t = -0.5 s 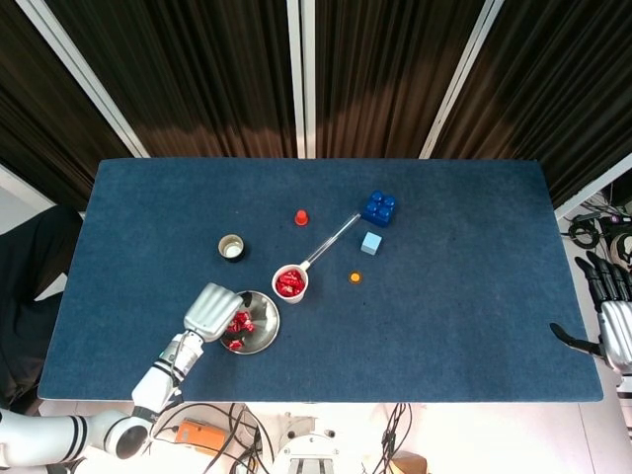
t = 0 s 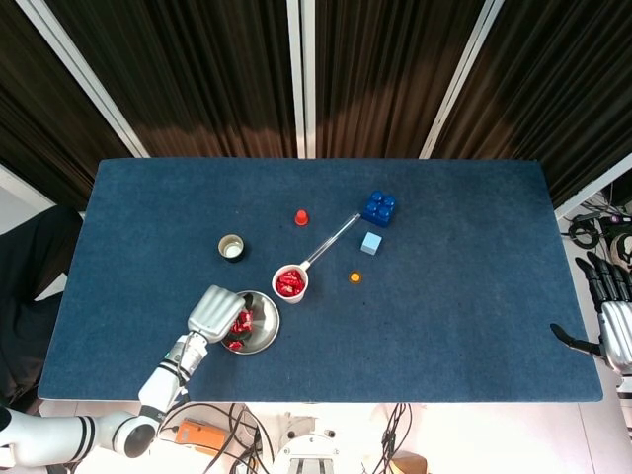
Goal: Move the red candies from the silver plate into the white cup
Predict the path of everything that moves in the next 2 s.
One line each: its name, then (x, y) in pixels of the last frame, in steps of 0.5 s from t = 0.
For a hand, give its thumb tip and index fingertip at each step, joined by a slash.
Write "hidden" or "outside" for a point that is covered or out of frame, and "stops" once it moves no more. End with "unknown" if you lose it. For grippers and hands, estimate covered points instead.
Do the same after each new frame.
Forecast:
red wrapped candy: (247, 322) (244, 317) (265, 297) (283, 280) (287, 278)
left robot hand: (249, 332)/(249, 307) (248, 325)/(247, 308) (271, 306)/(269, 288) (290, 290)/(288, 271) (289, 290)/(290, 269)

